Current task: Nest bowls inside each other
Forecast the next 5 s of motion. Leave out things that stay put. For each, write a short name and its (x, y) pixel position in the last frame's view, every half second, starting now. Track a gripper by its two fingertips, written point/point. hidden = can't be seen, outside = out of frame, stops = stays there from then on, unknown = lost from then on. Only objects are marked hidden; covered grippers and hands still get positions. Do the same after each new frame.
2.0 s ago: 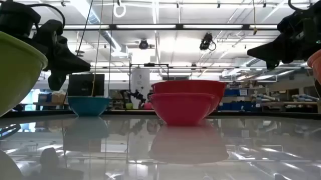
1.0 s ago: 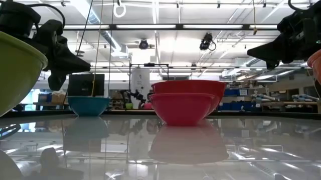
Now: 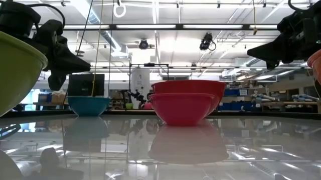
orange bowl: (318, 67) (318, 67) (318, 67) (318, 67) (318, 67) (295, 60) (239, 41) (193, 33) (193, 69) hidden hidden
robot's left gripper: (89, 69)/(89, 67) (92, 63)/(92, 62) (93, 53)/(93, 52) (92, 61)/(92, 60) (91, 67)/(91, 66) (90, 70)/(91, 69) (90, 70)/(90, 69) (90, 70)/(90, 69) (90, 69)/(90, 68) (90, 64)/(91, 62) (91, 63)/(91, 61)
robot's right gripper: (247, 54)/(247, 54) (246, 38)/(246, 39) (270, 5)/(270, 6) (239, 37)/(239, 39) (309, 59)/(298, 67) outside (308, 71)/(305, 72) (199, 5)/(199, 6) (198, 62)/(199, 63) (197, 72)/(201, 73) (198, 66)/(200, 67)

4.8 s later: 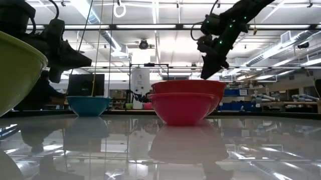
green bowl: (11, 73) (11, 73) (11, 73) (11, 73) (16, 71) (54, 70) (94, 73) (120, 77) (148, 82) (176, 87) hidden
small pink bowl: (182, 109) (182, 109) (182, 109) (182, 109) (182, 109) (182, 109) (184, 109) (192, 109) (212, 109) (233, 109) (241, 109)
robot's left gripper: (90, 63)/(91, 62) (92, 24)/(91, 21) (96, 40)/(93, 37) (37, 75)/(11, 58) (4, 101)/outside (88, 57)/(87, 57) (117, 53)/(117, 53) (121, 47)/(121, 47) (107, 37)/(105, 36) (97, 25)/(97, 23) (98, 31)/(99, 32)
robot's right gripper: (201, 77)/(204, 78) (193, 51)/(195, 55) (189, 42)/(190, 48) (189, 43)/(189, 51) (176, 51)/(177, 58) (148, 12)/(146, 24) (126, 26)/(133, 31) (137, 59)/(141, 59) (157, 60)/(157, 60) (190, 67)/(190, 68) (192, 87)/(196, 87)

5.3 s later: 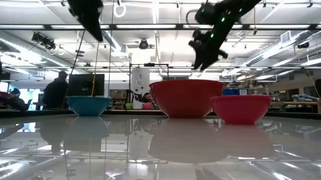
large red bowl: (187, 98) (187, 98) (187, 98) (187, 98) (187, 98) (187, 98) (189, 98) (194, 99) (199, 99) (189, 98) (180, 98)
blue bowl: (89, 105) (89, 105) (98, 101) (107, 96) (116, 84) (119, 77) (136, 76) (163, 76) (191, 76) hidden hidden
robot's left gripper: (100, 41)/(102, 43) (89, 91)/(90, 96) (86, 107)/(87, 110) (94, 107)/(94, 107) (107, 92)/(107, 92) (107, 86)/(107, 87) (113, 83)/(112, 85) (126, 61)/(125, 70) (126, 63)/(127, 70) (126, 64)/(127, 71) (122, 69)/(123, 76)
robot's right gripper: (195, 68)/(201, 69) (205, 55)/(210, 58) (203, 58)/(207, 61) (191, 58)/(196, 63) (156, 59)/(161, 65) (140, 60)/(146, 63) (140, 68)/(142, 69) (164, 58)/(165, 58) (200, 67)/(201, 67) (193, 94)/(193, 94) (192, 82)/(194, 83)

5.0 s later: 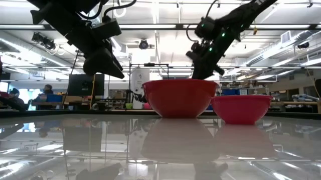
large red bowl: (180, 98) (180, 98) (180, 98) (174, 97) stops
small pink bowl: (241, 109) (241, 109) (241, 109) (241, 109) (241, 109) (241, 109) (238, 97) (214, 52) (169, 69) hidden hidden
robot's right gripper: (192, 82)/(194, 83) (227, 72)/(231, 74) (203, 59)/(209, 58) (191, 86)/(195, 87) (231, 65)/(233, 68) (236, 93)/(237, 96) (239, 110)/(239, 112) (191, 51)/(191, 52) (174, 69)/(175, 70) (174, 77)/(179, 78) (186, 49)/(190, 51)

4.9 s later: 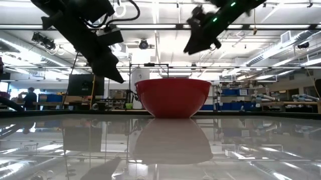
robot's left gripper: (119, 76)/(123, 81) (124, 70)/(129, 75) (121, 73)/(125, 78) (138, 3)/outside outside (87, 12)/(86, 9) (80, 29)/(78, 26) (82, 30)/(81, 29) (82, 37)/(82, 37) (83, 39)/(83, 38) (82, 42)/(82, 42)
robot's right gripper: (184, 52)/(188, 54) (186, 80)/(186, 80) (184, 64)/(184, 64) outside outside (247, 11)/(247, 11) (244, 31)/(244, 31) (241, 24)/(241, 24) (246, 30)/(246, 31) (249, 24)/(249, 24) (246, 28)/(246, 28)

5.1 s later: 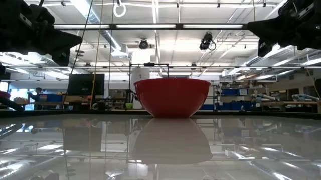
robot's right gripper: (246, 27)/(246, 28) (248, 27)/(248, 27) (252, 30)/(251, 30) (254, 28)/(253, 29) (258, 23)/(257, 24) (260, 21)/(259, 22) stops

